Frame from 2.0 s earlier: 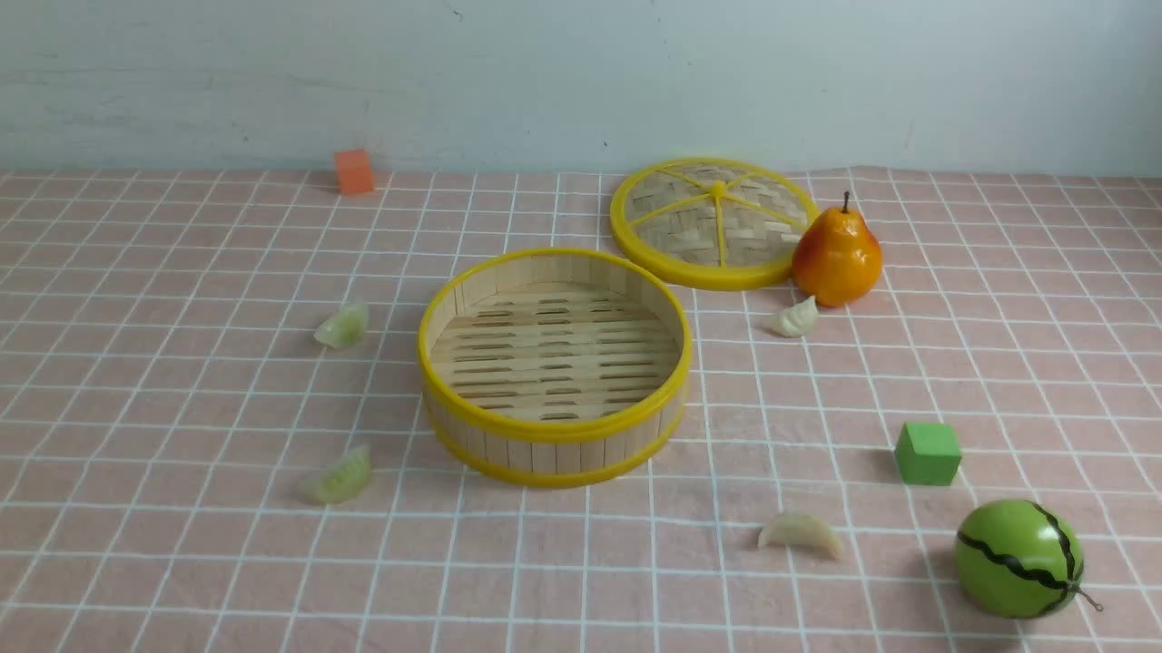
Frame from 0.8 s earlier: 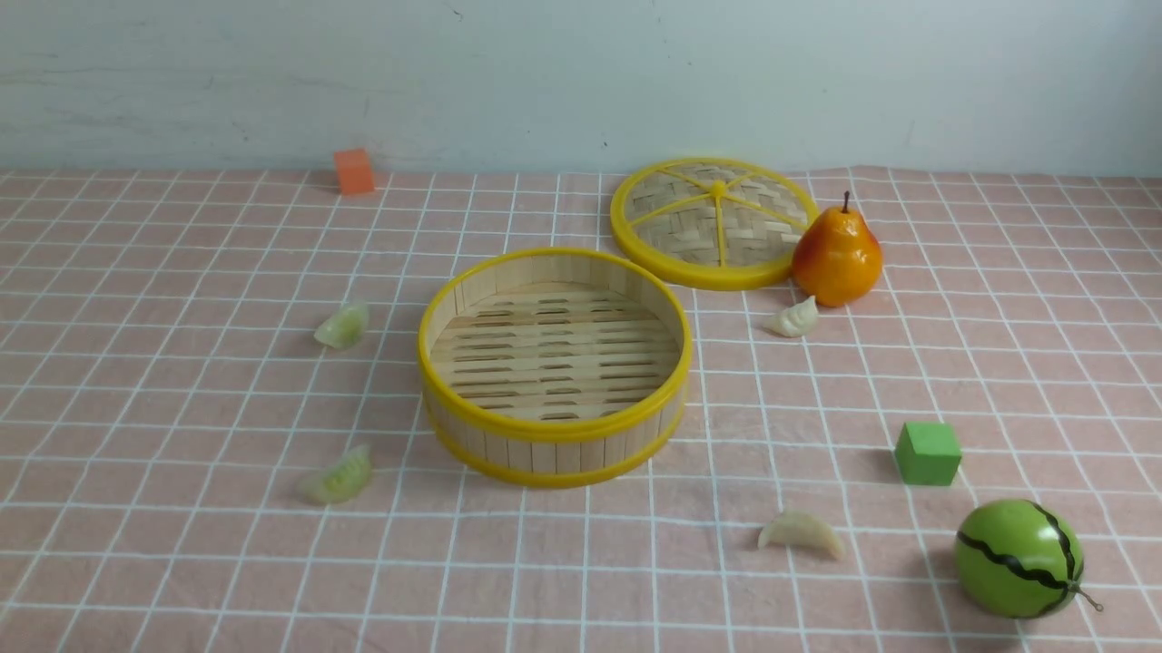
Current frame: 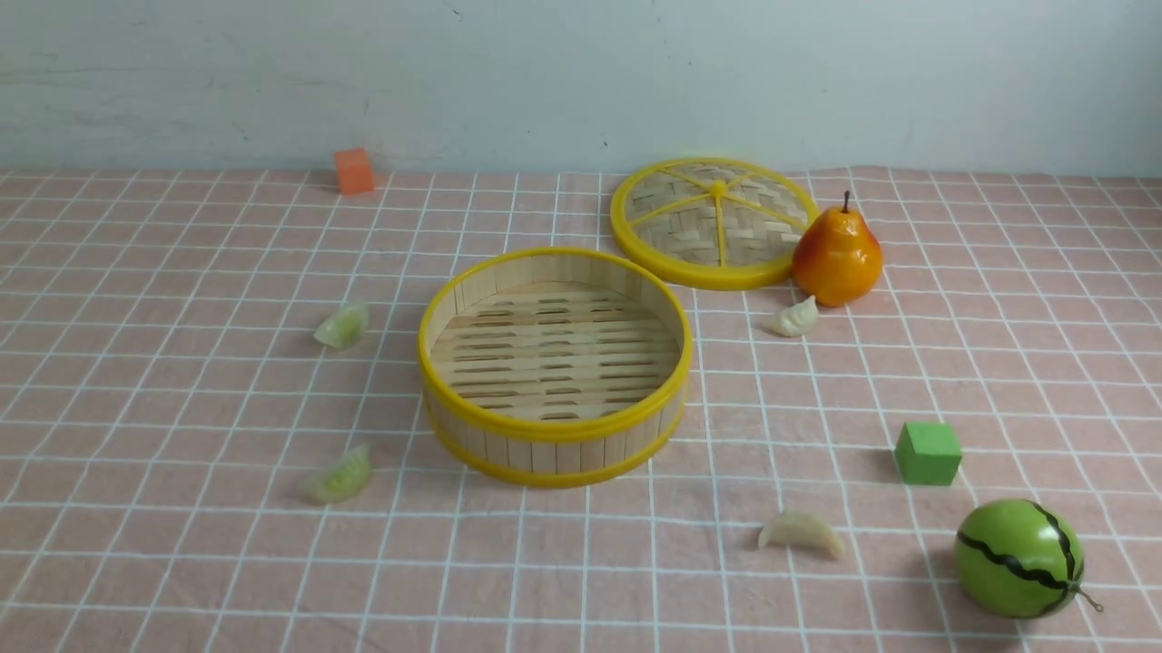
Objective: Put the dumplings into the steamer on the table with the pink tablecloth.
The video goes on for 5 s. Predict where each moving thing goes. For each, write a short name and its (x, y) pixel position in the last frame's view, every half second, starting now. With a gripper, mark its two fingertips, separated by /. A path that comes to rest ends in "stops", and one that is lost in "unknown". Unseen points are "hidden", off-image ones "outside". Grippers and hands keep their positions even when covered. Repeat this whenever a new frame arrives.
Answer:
pale green dumpling: (341, 326) (341, 326) (341, 326) (340, 326) (335, 324) (333, 324) (330, 323) (331, 317) (334, 298) (507, 290) (512, 312)
robot's left gripper: outside outside (266, 327)/(266, 327) (336, 272)/(348, 271) (325, 321)/(368, 325) (336, 286)/(341, 286) (364, 233)/(372, 233) (307, 327)/(355, 330) (333, 302)/(363, 302) (504, 291)/(535, 291) (453, 254)/(519, 258)
robot's right gripper: outside outside (1142, 562)/(1145, 561) (1002, 589)/(1004, 587) (994, 572)/(996, 571) (991, 567)/(993, 566) (986, 566)/(989, 564) (985, 565)/(989, 562) (984, 562)/(988, 559) (980, 559)/(987, 555) (977, 570)/(984, 567)

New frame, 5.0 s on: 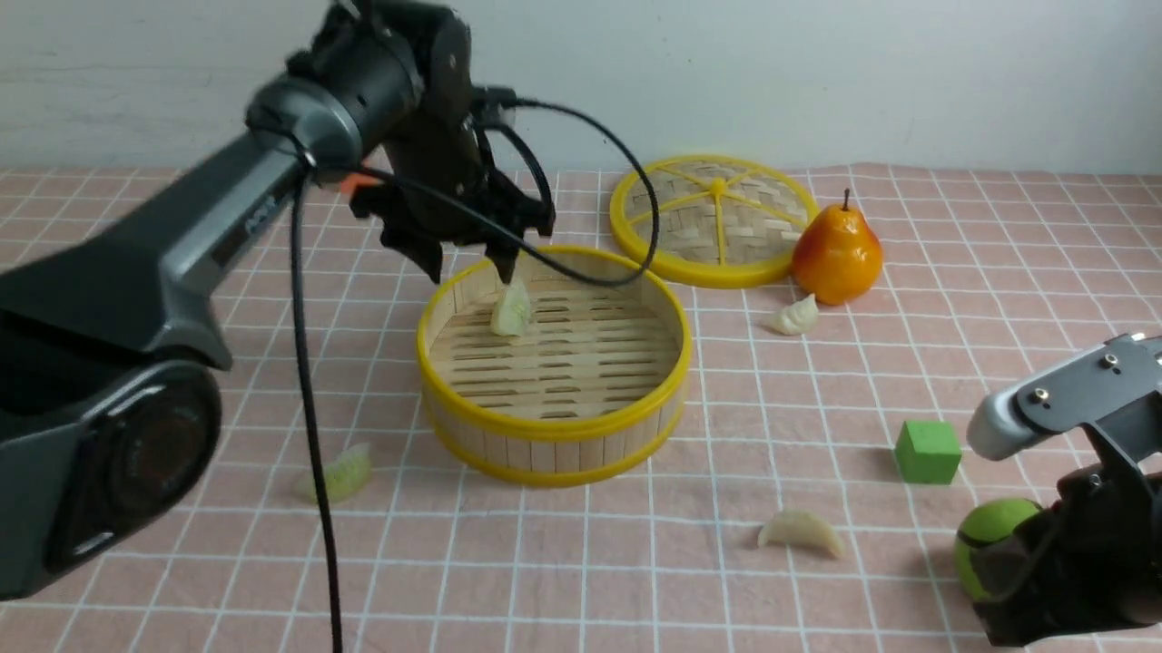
pale green dumpling: (340, 477) (340, 477) (339, 481) (404, 414) (544, 278) (576, 317) (576, 317) (576, 317) hidden hidden hidden
white dumpling: (801, 533) (801, 533) (801, 533) (801, 533) (801, 533) (801, 533) (800, 535) (795, 543) (719, 503) (594, 431) (519, 389)
robot's left gripper: (453, 254)/(519, 258) (302, 238)/(377, 249) (338, 471)/(391, 493) (364, 422)/(395, 427) (574, 272)/(600, 268) (569, 315)/(624, 305) outside (104, 384)/(104, 384) outside outside (49, 650)/(49, 650)
robot's right gripper: (977, 570)/(984, 567) (967, 575)/(974, 571) (957, 578)/(966, 574) (957, 580)/(967, 575) (952, 569)/(964, 564) (953, 570)/(966, 564) (921, 612)/(943, 595) (764, 545)/(788, 502) (705, 453)/(722, 437) (504, 389)/(521, 373) (490, 338)/(541, 302)

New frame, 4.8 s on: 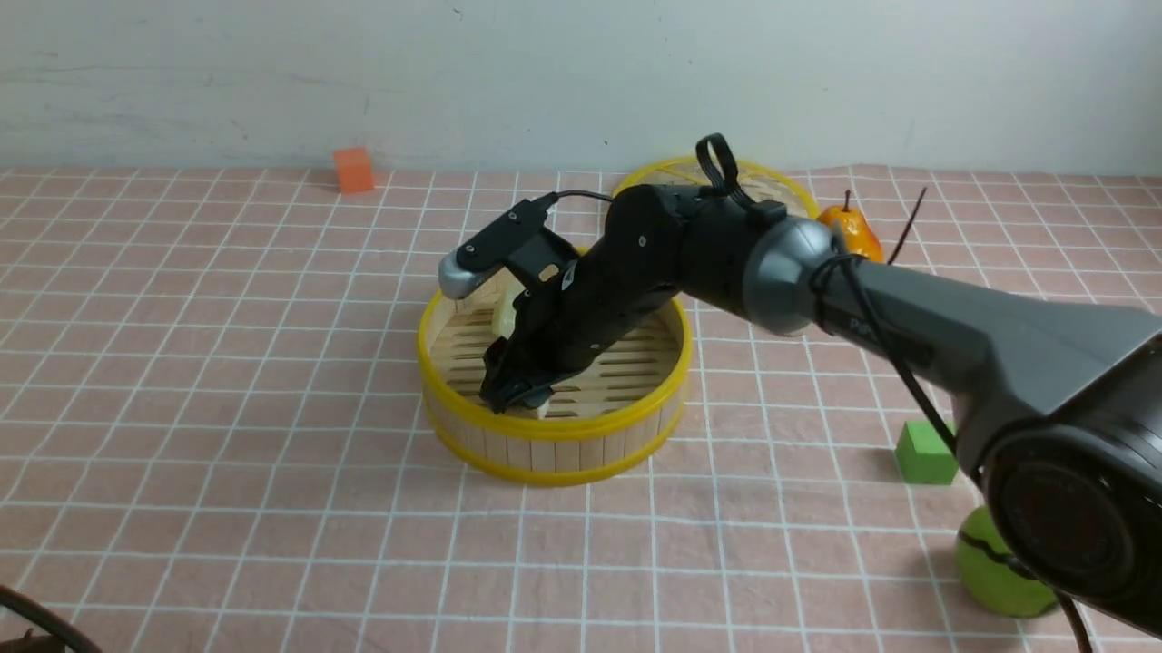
white dumpling: hidden hidden (790, 318) (781, 318) (735, 340) (600, 383) stops
robot's left gripper: outside (49, 651)/(49, 651) (40, 625)/(40, 625) (46, 626)/(46, 626) (44, 625)/(47, 626) (58, 634)/(61, 634) (64, 619)/(71, 619) (63, 619)/(72, 619) (63, 619)/(73, 619) (58, 627)/(72, 627) (54, 634)/(71, 635)
robot's right gripper: (488, 397)/(521, 365) (701, 224)/(765, 210) (780, 306)/(835, 323) (763, 314)/(798, 319) (715, 305)/(735, 304) (583, 386)/(602, 372) (665, 175)/(719, 151) (1026, 308)/(1026, 308) (966, 567)/(966, 566) outside outside

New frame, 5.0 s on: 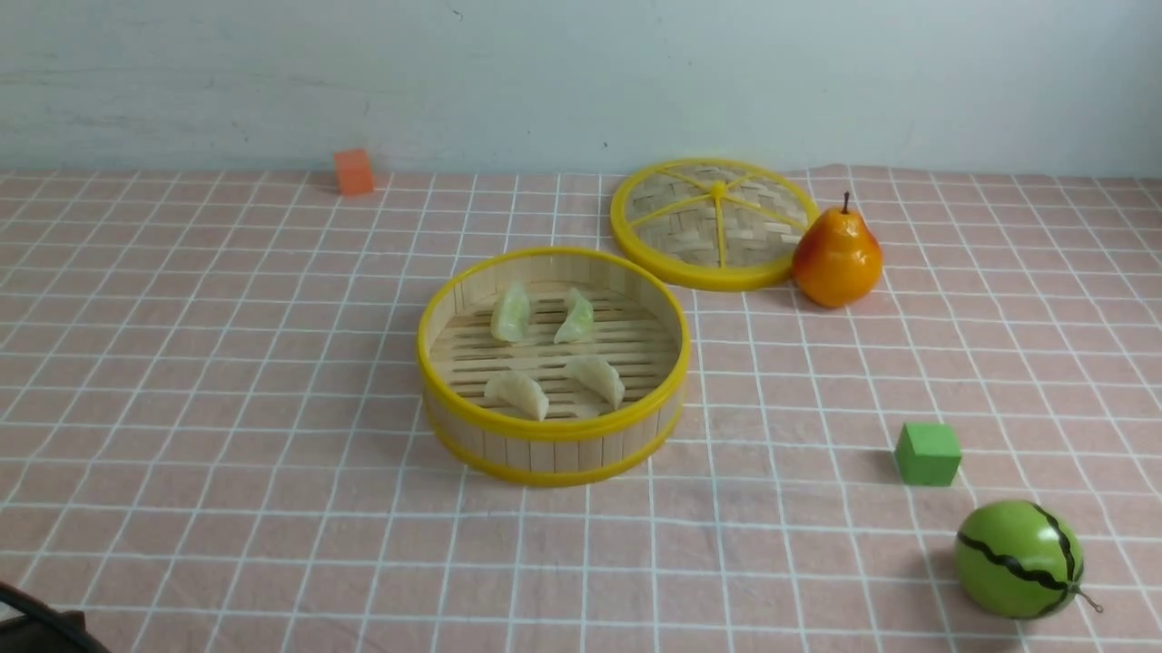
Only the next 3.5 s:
robot's left gripper: (54, 634)/(71, 635) (52, 634)/(73, 635) (53, 635)/(77, 636) outside outside stops

